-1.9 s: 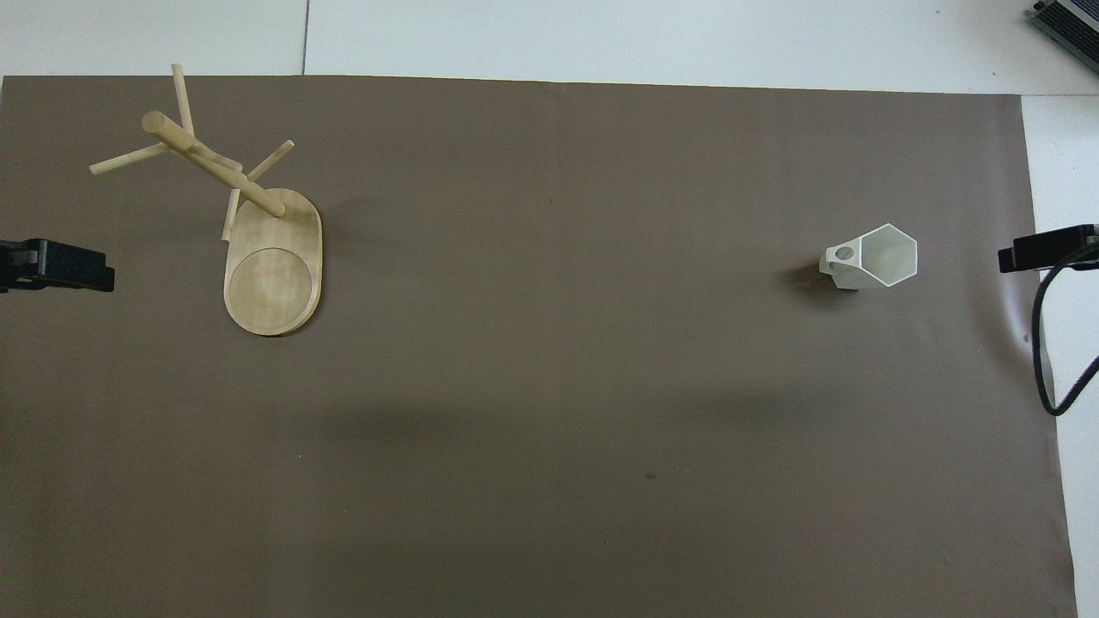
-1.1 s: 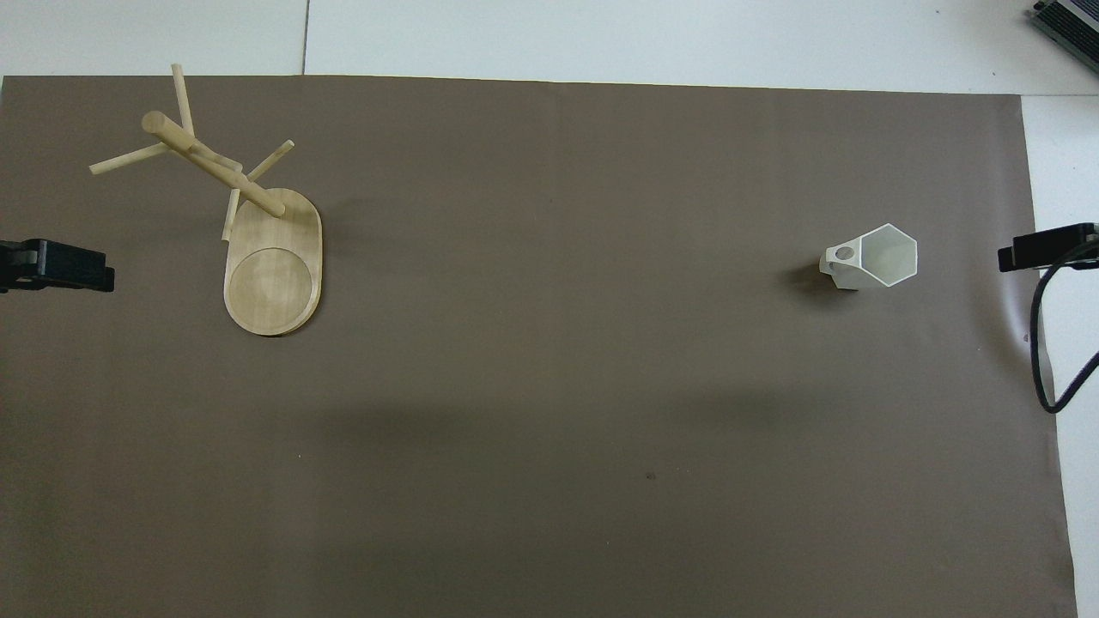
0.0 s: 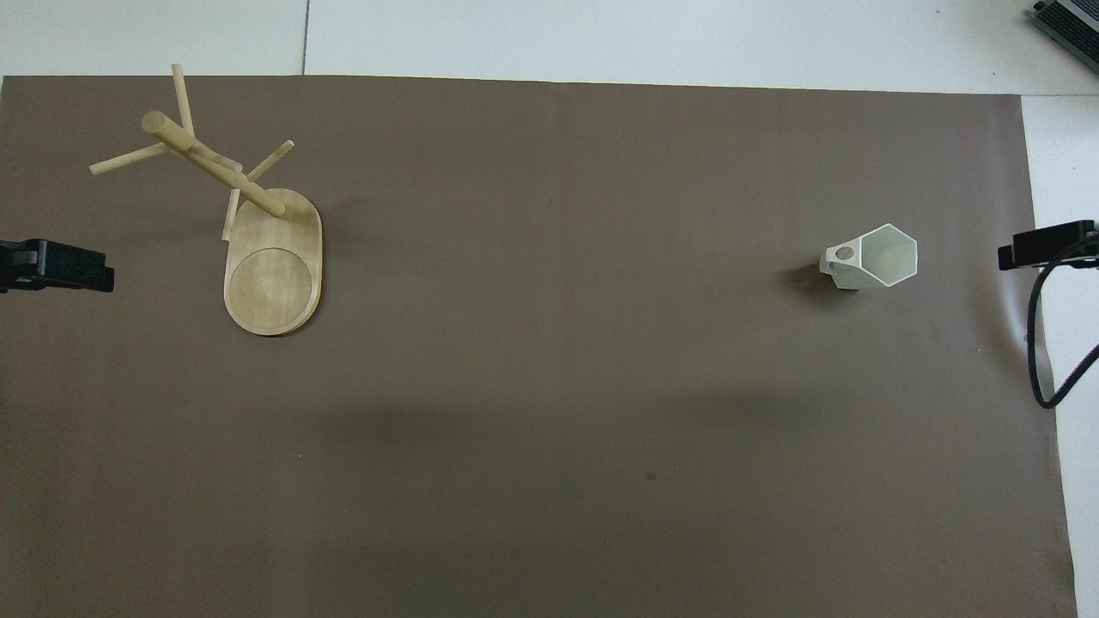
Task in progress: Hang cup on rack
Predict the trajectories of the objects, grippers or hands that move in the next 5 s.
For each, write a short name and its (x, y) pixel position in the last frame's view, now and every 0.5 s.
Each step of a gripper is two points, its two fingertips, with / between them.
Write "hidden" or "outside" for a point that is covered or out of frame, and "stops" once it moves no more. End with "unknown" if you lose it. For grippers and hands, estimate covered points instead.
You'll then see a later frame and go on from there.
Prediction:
robot's right gripper: (1097, 258)/(1006, 258) (1097, 257)/(1006, 258) (1097, 257)/(1006, 258) (1086, 245)/(996, 248) (1057, 248)/(974, 250) (1036, 248)/(959, 252) (1014, 235)/(942, 241) (994, 228)/(925, 229) (965, 242)/(900, 242) (947, 252)/(883, 253) (944, 257)/(881, 253)

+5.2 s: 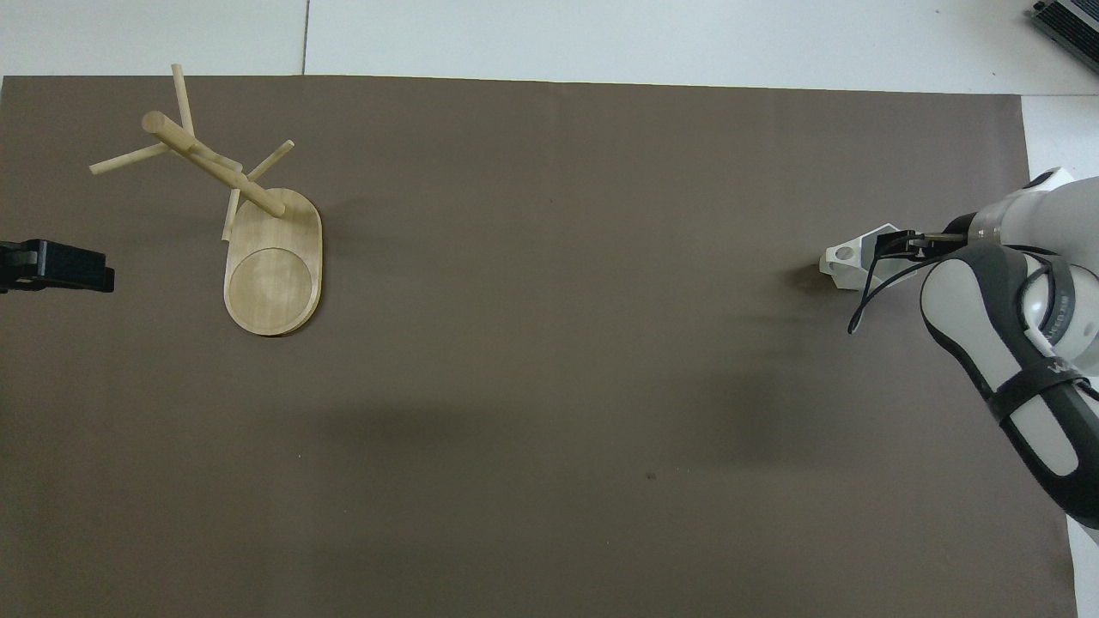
white hexagonal cup: (872, 258) (872, 258) (872, 258) (872, 257) (874, 256) (874, 257) (874, 254) (847, 259) (812, 266) (735, 289) (626, 319)
robot's left gripper: (101, 279)/outside (101, 279)/outside (101, 279)/outside (101, 279)/outside (101, 279)/outside (101, 279)/outside (104, 298)/(4, 300) (110, 378)/(7, 384) (215, 376)/(137, 440) (291, 355)/(262, 448) (323, 327)/(327, 423)
robot's right gripper: (938, 258)/(877, 251) (937, 258)/(876, 251) (921, 257)/(883, 254) (908, 256)/(892, 255) (902, 255)/(899, 254) (901, 257)/(898, 257) (903, 252)/(900, 252) (874, 248)/(871, 248) (837, 261)/(834, 262) (768, 280)/(765, 280) (661, 319)/(658, 319)

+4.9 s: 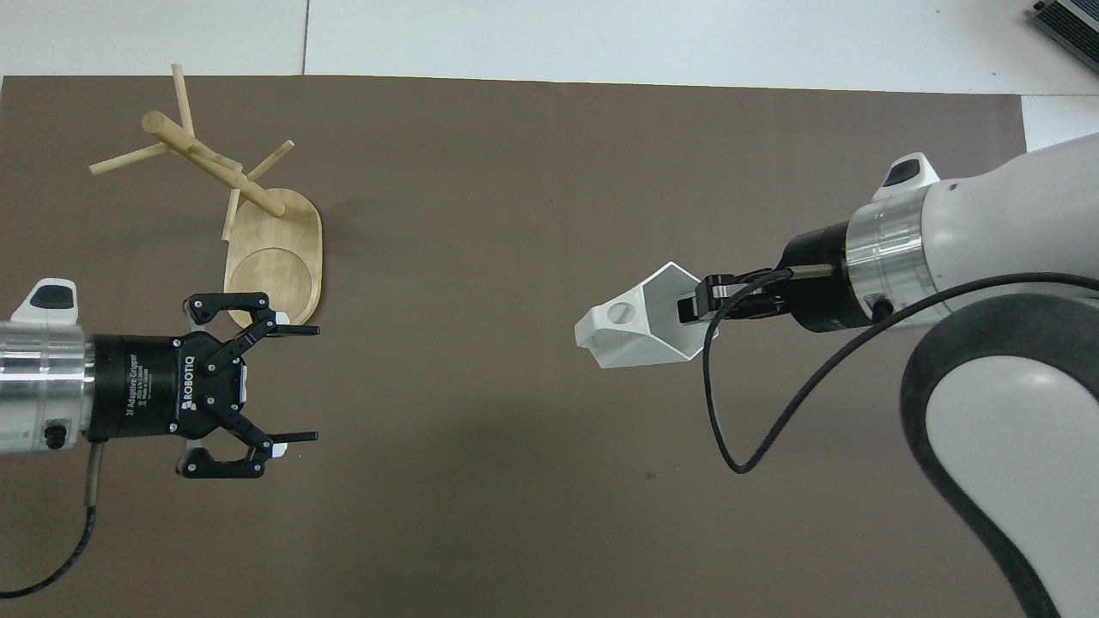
white hexagonal cup: (647, 319) (561, 319) (516, 317) (484, 328) (481, 328) (481, 328) (482, 329) (486, 335) (483, 335) (478, 335) (465, 336)
robot's left gripper: (313, 332)/(312, 429) (366, 317)/(379, 410) (431, 314)/(450, 404) (429, 299)/(450, 385) (434, 290)/(455, 375) (446, 294)/(464, 382) (461, 305)/(474, 379) (466, 312)/(477, 379) (465, 313)/(476, 380) (461, 313)/(471, 380) (444, 314)/(453, 380)
robot's right gripper: (684, 312)/(680, 312) (603, 317)/(600, 317) (563, 321)/(560, 320) (526, 332)/(523, 331) (526, 329)/(523, 329) (526, 330)/(522, 329) (526, 330)/(522, 330) (529, 331)/(519, 329) (543, 333)/(507, 325) (568, 336)/(496, 319) (584, 318)/(513, 302)

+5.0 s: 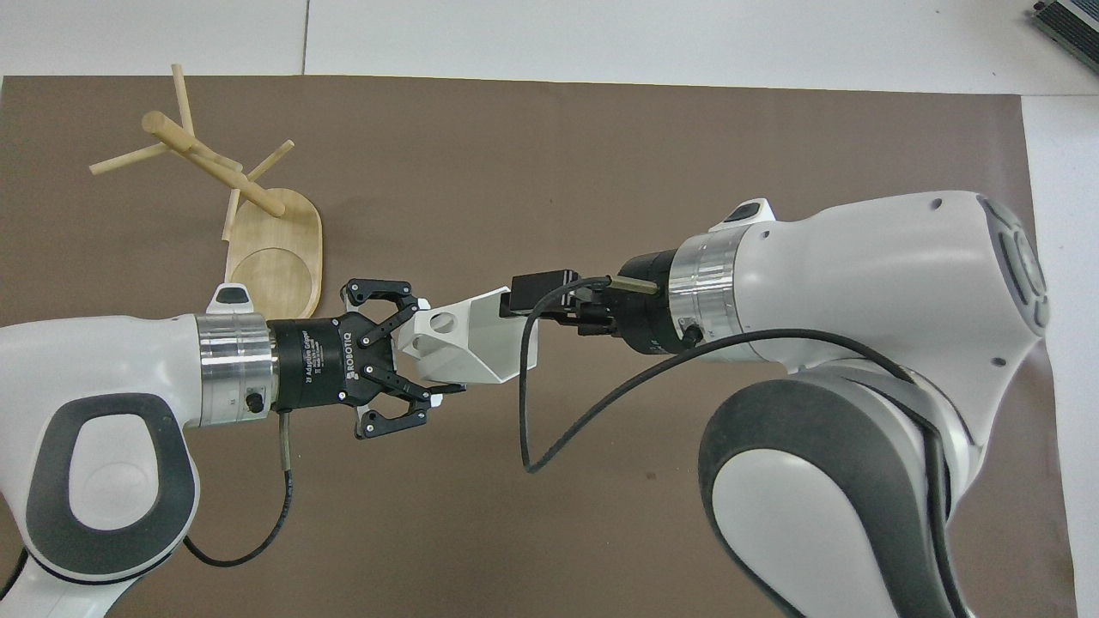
white hexagonal cup: (470, 338) (410, 305) (355, 255) (326, 225) (306, 211) (297, 201) (292, 193) (282, 185) (276, 182) (259, 175) (253, 172)
robot's left gripper: (448, 315)/(458, 380) (384, 307)/(400, 365) (321, 255)/(355, 298) (300, 237)/(338, 273) (278, 227)/(319, 260) (274, 215)/(315, 247) (273, 209)/(315, 240) (260, 203)/(302, 233) (254, 201)/(298, 229) (240, 195)/(284, 222) (236, 194)/(281, 217)
robot's right gripper: (580, 321)/(508, 304) (664, 279)/(592, 263) (807, 226)/(736, 217) (919, 210)/(845, 202) (1021, 217)/(936, 212) (1046, 242)/(958, 236) (1070, 252)/(978, 245) (1095, 258)/(1003, 248) stops

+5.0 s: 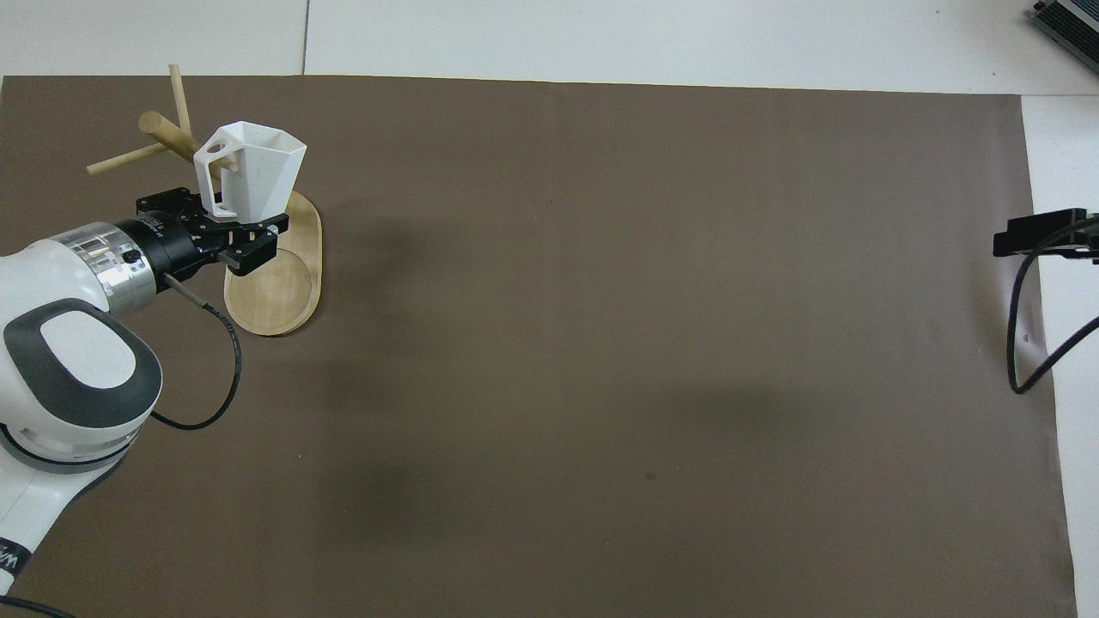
robot's left gripper: (236, 194)/(281, 216) (229, 193)/(275, 208) (226, 191)/(273, 203) (213, 190)/(275, 205) (198, 199)/(260, 227) (166, 228)/(225, 275) (123, 203)/(163, 284) (115, 202)/(93, 285) (114, 249)/(33, 289) (78, 280)/outside (94, 286)/outside

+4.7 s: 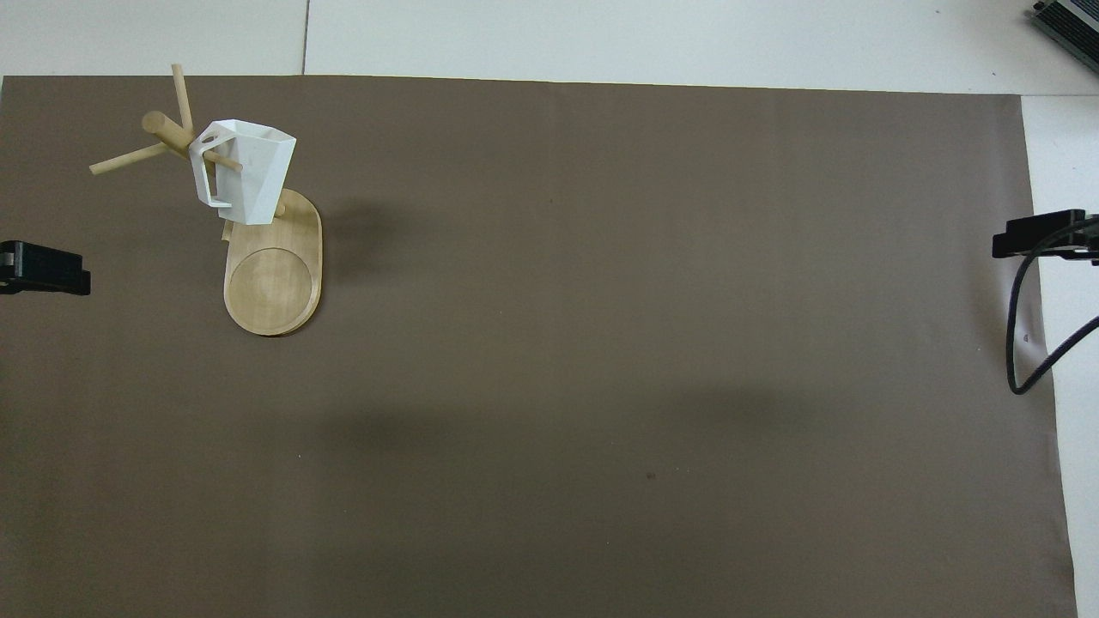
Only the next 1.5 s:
robot's left gripper: (76, 282)/outside (109, 289)/(5, 284) (118, 284)/(18, 286) (143, 290)/(43, 289)

